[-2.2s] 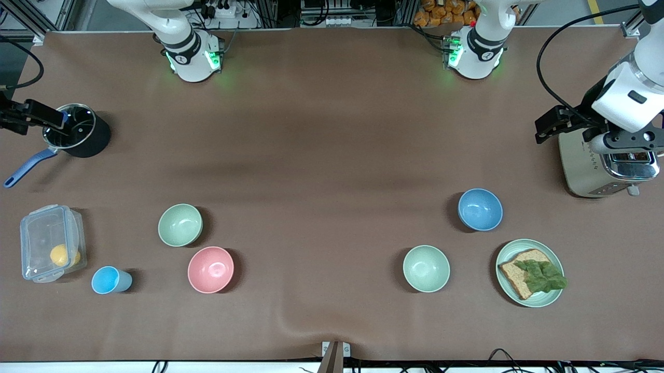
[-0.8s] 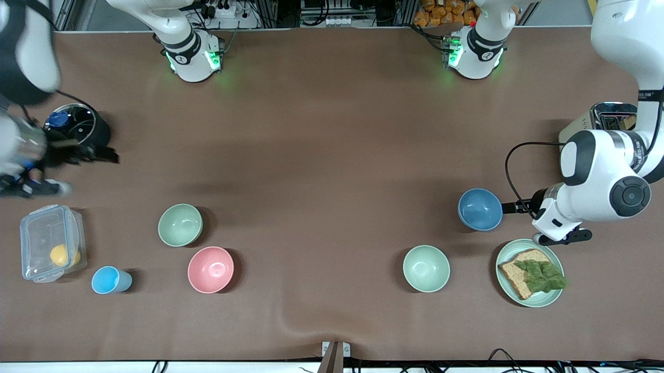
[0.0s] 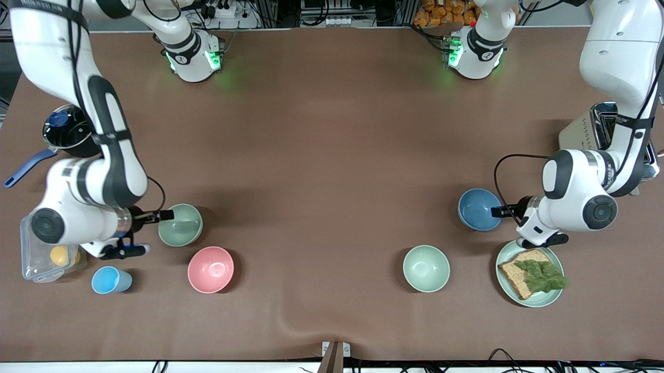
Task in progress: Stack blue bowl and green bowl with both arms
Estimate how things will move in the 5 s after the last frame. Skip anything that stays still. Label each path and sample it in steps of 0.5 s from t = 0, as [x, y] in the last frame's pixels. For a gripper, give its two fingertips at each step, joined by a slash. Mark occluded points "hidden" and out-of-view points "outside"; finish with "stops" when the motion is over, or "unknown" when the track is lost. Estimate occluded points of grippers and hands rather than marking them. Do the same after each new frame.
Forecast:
green bowl: [181, 225] [181, 225] [185, 224] [190, 222] [214, 222] [246, 222] [281, 222] [321, 220] [347, 215] stops
blue bowl: [480, 209] [480, 209] [482, 211] [480, 212] [475, 210] [469, 206] [455, 202] [454, 200] [450, 198] [434, 195] [418, 194]
robot's left gripper: [493, 212]/[517, 208] [494, 210]/[507, 209] [499, 210]/[500, 209] [498, 210]/[499, 210] [497, 212]/[498, 212] [493, 205]/[494, 205] [475, 201]/[476, 201] [474, 198]/[476, 198] [469, 197]/[471, 197] [454, 193]/[456, 192] [438, 190]/[439, 189]
robot's right gripper: [143, 218]/[171, 215] [152, 224]/[179, 220] [167, 225]/[182, 223] [174, 225]/[175, 225] [182, 222]/[184, 222] [224, 217]/[226, 217] [264, 216]/[266, 216] [307, 211]/[308, 211] [333, 205]/[334, 206] [329, 204]/[342, 214] [300, 216]/[311, 241]

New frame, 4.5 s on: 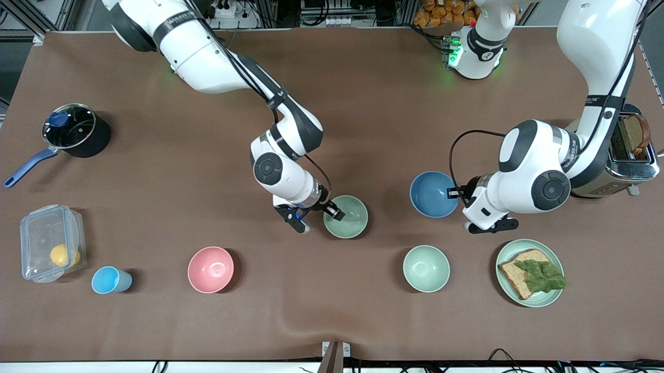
blue bowl: [434, 195] [417, 194] [399, 195] [377, 199] [357, 203] [351, 207] [349, 210] stops
robot's left gripper: [454, 192]/[455, 192] [437, 189]/[438, 189] [419, 191]/[420, 191] [396, 194]/[397, 194] [373, 197]/[374, 197] [369, 199]/[370, 199] [364, 202]/[365, 202] stops
robot's right gripper: [329, 204]/[342, 215] [299, 217]/[310, 242] [305, 218]/[313, 244] [312, 215]/[319, 240] [317, 213]/[325, 238] stops

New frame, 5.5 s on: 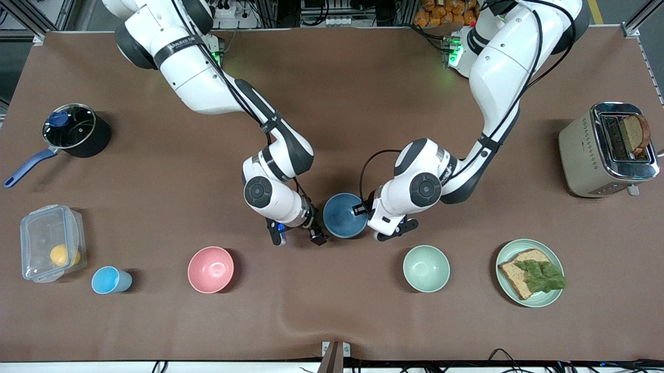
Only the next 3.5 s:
robot's left gripper: [356, 209]/[368, 205] [361, 224]/[387, 215] [426, 210]/[460, 198] [507, 187]/[549, 182] [550, 164]/[595, 161] [570, 156]/[616, 154] [560, 144]/[603, 143] [558, 137]/[602, 136]
robot's right gripper: [317, 213]/[326, 237] [315, 215]/[325, 239] [274, 220]/[289, 243] [202, 213]/[224, 230] [173, 190]/[202, 200] [114, 164]/[152, 161] [53, 140]/[92, 140] [42, 139]/[82, 140]

